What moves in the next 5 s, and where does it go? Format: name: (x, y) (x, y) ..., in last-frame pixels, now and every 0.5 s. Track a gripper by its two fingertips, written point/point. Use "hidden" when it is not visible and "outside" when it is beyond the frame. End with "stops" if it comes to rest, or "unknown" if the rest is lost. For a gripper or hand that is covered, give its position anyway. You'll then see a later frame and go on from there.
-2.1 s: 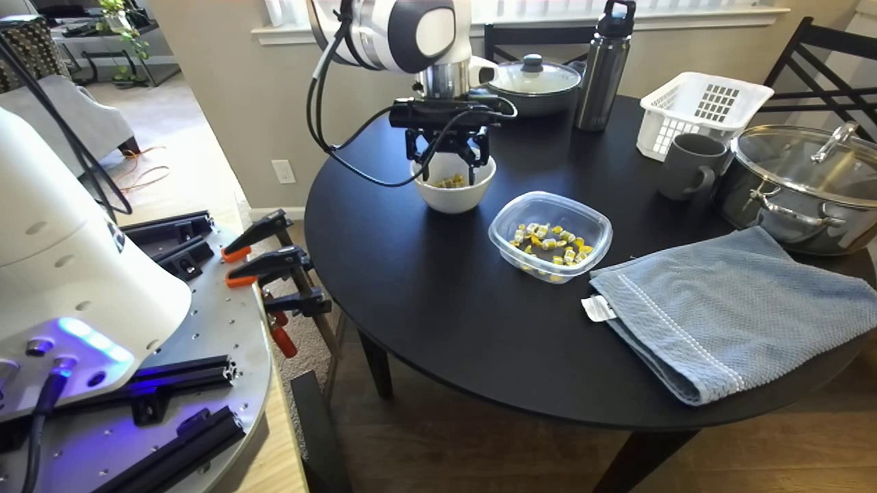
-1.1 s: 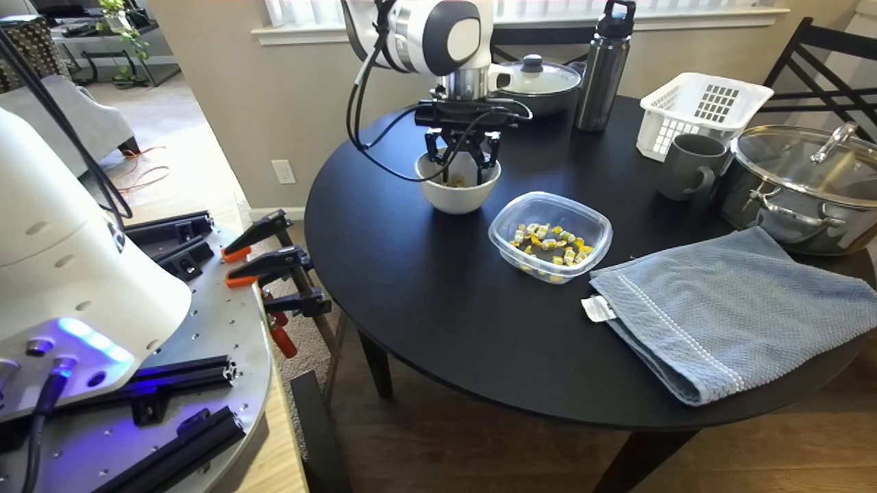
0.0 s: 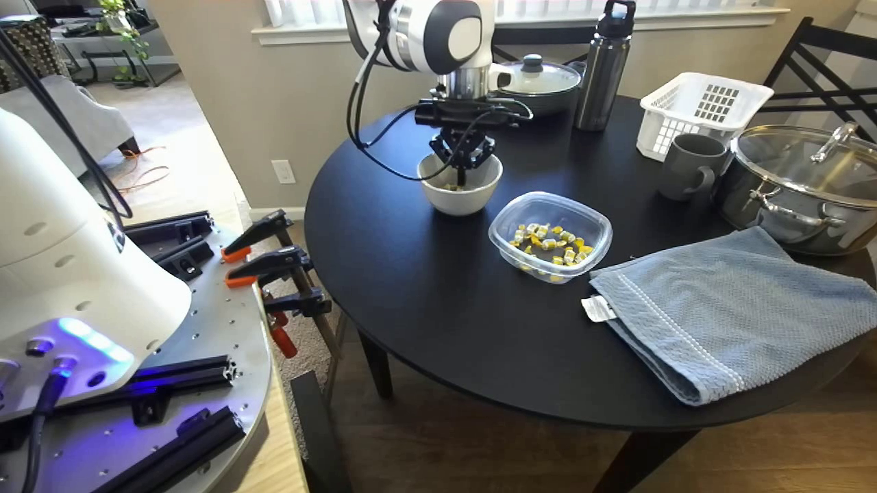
clump of yellow wrapped candies: (458, 188) (478, 169) (499, 150) (515, 171) (529, 198) (544, 226) stops
gripper: (462, 184)/(462, 184) (467, 143)/(467, 143) (499, 133)/(499, 133) (545, 160)/(544, 160) (556, 174)/(555, 174) (562, 180)/(549, 183) (543, 171)/(507, 175) (523, 139)/(473, 139) (498, 149)/(448, 143) (475, 166)/(427, 157) (474, 181)/(428, 170)

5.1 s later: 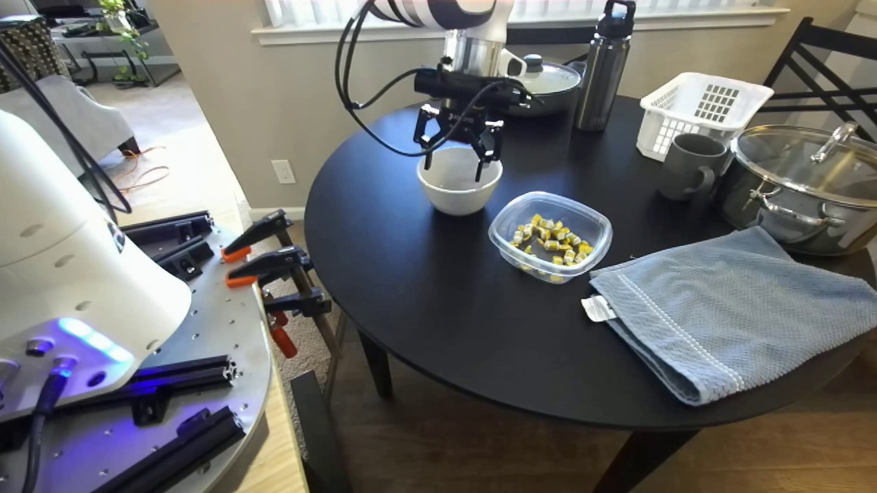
gripper: (476, 181)/(430, 170) (488, 179)/(442, 169) (494, 162)/(448, 154) (484, 154)/(438, 146) (483, 164)/(438, 155) (478, 179)/(434, 169) (485, 189)/(441, 182) (486, 192)/(447, 189) (485, 194)/(468, 194) (476, 209)/(475, 209) (475, 207)/(474, 207)

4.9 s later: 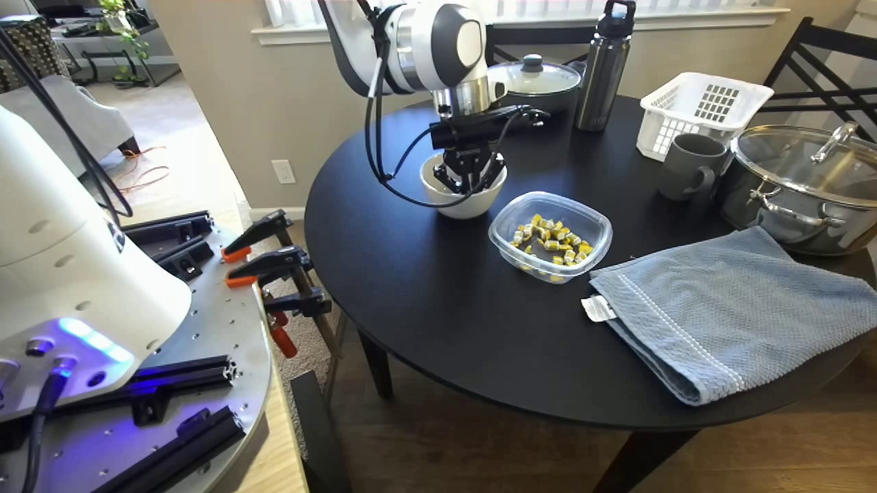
yellow wrapped candy: hidden hidden hidden hidden hidden hidden hidden (479, 188) (485, 166) (504, 152) (533, 166)
gripper: (474, 210)/(474, 210) (481, 188)/(480, 188) (480, 177)/(477, 178) (478, 189)/(453, 192) (481, 197)/(439, 201) (469, 213)/(449, 214) (468, 215)/(460, 216) (484, 189)/(475, 190) (488, 169)/(480, 170) (509, 153)/(500, 154) (542, 171)/(532, 172)

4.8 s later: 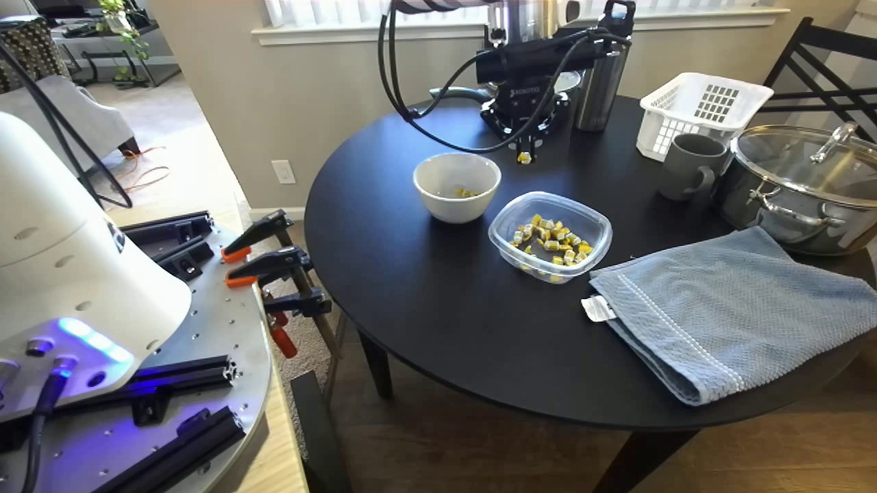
yellow wrapped candy: (525, 157) (544, 181) (539, 240) (539, 248) stops
gripper: (530, 161)/(521, 162) (552, 182)/(540, 183) (566, 180)/(526, 182) (534, 153)/(483, 154) (497, 151)/(458, 149) (482, 165)/(445, 162) (476, 187)/(444, 183) (486, 190)/(455, 186) (484, 186)/(454, 185) (491, 191)/(464, 192) (484, 206)/(463, 208)

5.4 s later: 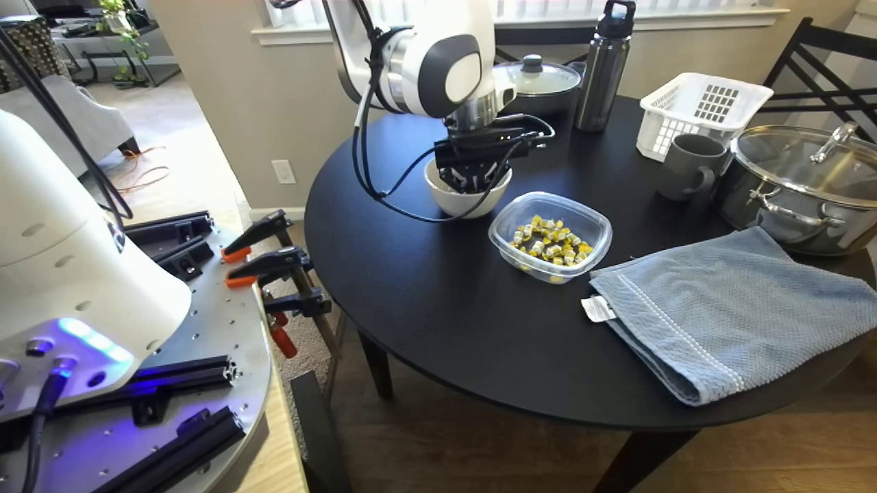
gripper: (479, 206)/(476, 206) (478, 196)/(478, 196) (481, 172)/(481, 172) (489, 162)/(488, 162) (511, 135)/(511, 135) (492, 148)/(491, 148) (477, 172)/(477, 172) (474, 182)/(474, 182) (481, 188)/(470, 189) (496, 190)/(463, 193) (501, 193)/(461, 196)

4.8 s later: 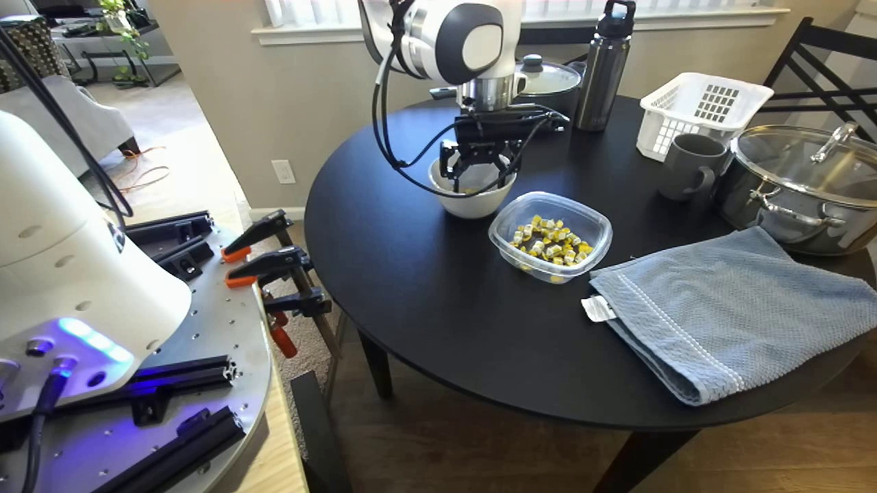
gripper: (499, 192)/(458, 195) (501, 192)/(469, 196) (492, 201)/(481, 202) (493, 204)/(485, 205) (490, 208)/(488, 208) (486, 213)/(484, 213) (496, 191)/(494, 191) (495, 172)/(493, 172) (483, 179)/(481, 179) (485, 190)/(469, 190) (484, 199)/(465, 198)

